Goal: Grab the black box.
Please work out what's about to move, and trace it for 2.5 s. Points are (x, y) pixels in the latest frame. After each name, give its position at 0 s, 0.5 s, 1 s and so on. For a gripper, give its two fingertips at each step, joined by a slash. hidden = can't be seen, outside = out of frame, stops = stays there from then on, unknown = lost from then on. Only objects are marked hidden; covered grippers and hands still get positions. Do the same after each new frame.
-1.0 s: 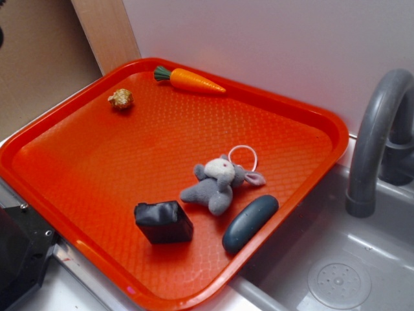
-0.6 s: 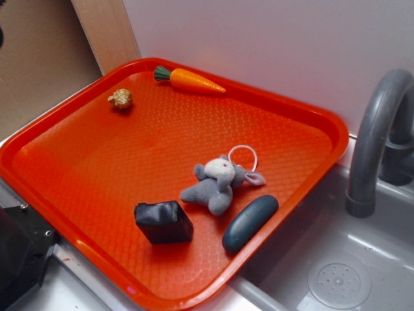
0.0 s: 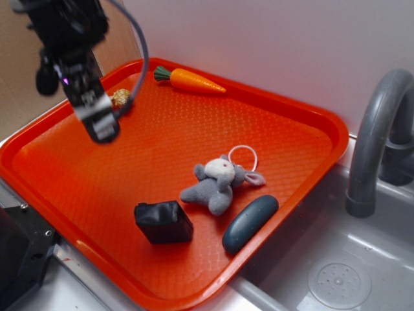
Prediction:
black box: (164, 222) (164, 222) (164, 222) (128, 171) (93, 121) (58, 70)
robot's right gripper: (92, 98)/(109, 129) (124, 161)/(118, 218) (169, 199)/(159, 258) (173, 197)/(166, 248) (155, 185)/(153, 221) (61, 91)/(63, 113)

